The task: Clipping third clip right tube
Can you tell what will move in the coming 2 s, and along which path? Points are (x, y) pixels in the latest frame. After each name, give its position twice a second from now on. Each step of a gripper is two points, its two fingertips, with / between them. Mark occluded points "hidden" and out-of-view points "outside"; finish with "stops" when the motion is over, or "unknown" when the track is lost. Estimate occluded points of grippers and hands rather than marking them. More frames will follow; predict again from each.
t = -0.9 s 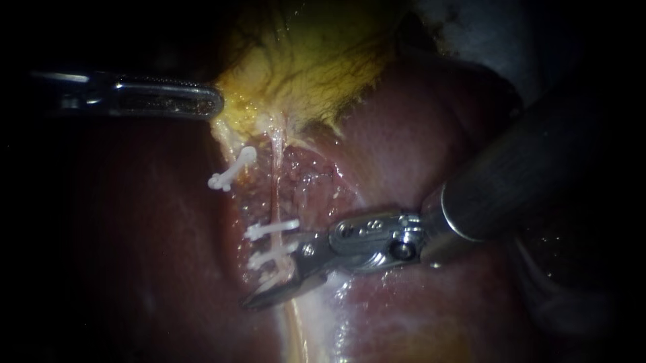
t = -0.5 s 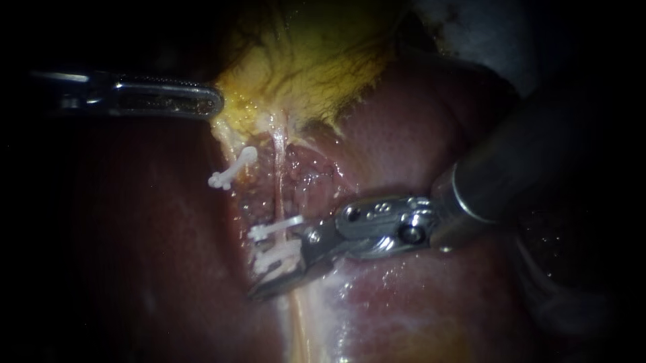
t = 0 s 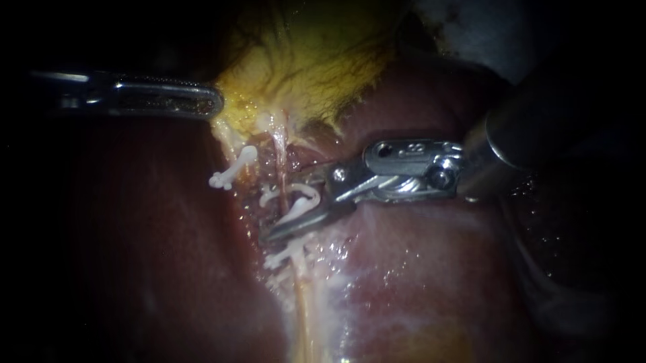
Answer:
white surgical clip: (290, 206) (278, 190) (277, 182) (273, 176) (268, 171)
right gripper: (262, 241)/(259, 203) (250, 219)/(244, 178) (249, 208)/(241, 170) (241, 195)/(236, 171) (232, 184)/(231, 173)

